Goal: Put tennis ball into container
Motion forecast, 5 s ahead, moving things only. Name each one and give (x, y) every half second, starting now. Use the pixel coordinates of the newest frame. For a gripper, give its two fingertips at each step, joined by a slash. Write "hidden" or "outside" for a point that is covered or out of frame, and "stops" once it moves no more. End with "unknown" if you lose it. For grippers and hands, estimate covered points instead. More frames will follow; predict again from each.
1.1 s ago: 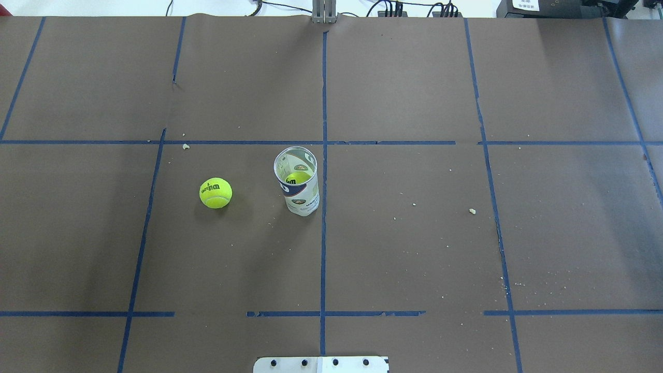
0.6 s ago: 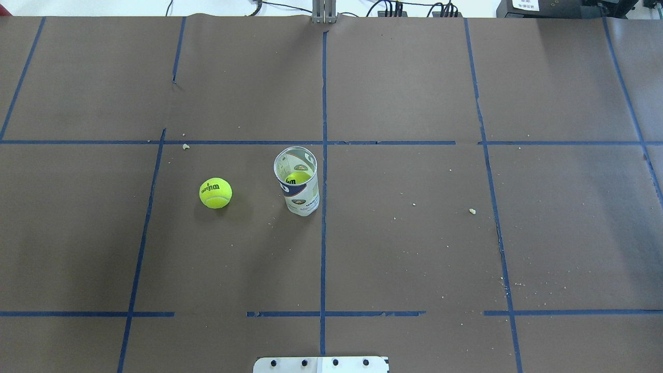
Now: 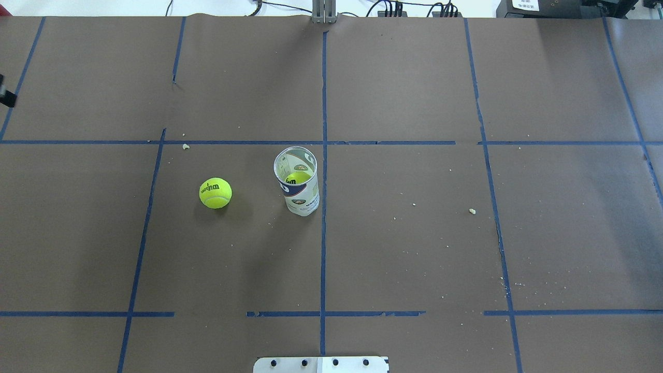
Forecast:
yellow tennis ball: (215, 193) (215, 193) (215, 193) (215, 193) (215, 193) (215, 193) (215, 193) (215, 193) (200, 167) (182, 134) (213, 119)
robot's left gripper: outside/(15, 104) (116, 139)/(162, 144) (163, 155)/(203, 159) (187, 185)/(225, 185) (194, 192)/(231, 193) (196, 195)/(233, 196) (197, 195)/(234, 196) (199, 190)/(233, 191) (200, 180)/(226, 181) (165, 130)/(198, 131) (200, 120)/(237, 116)

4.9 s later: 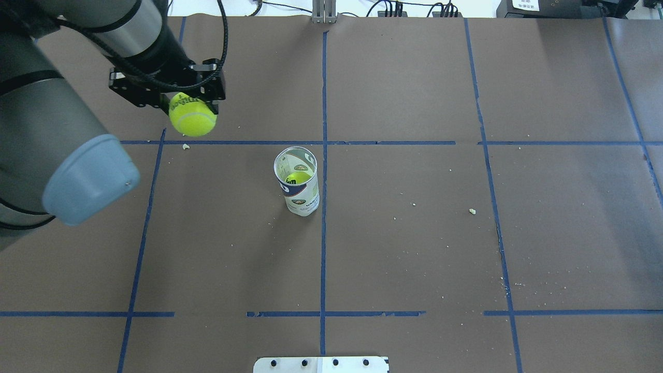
yellow tennis ball: (193, 114) (272, 134) (287, 149) (293, 164) (297, 172) stops
robot's left gripper: (177, 115)/(215, 113) (259, 137)/(295, 131) (271, 144)/(305, 139) (268, 146)/(303, 141) (258, 147)/(307, 140) (241, 151)/(292, 144) (159, 107)/(209, 108) outside/(32, 66) outside outside outside

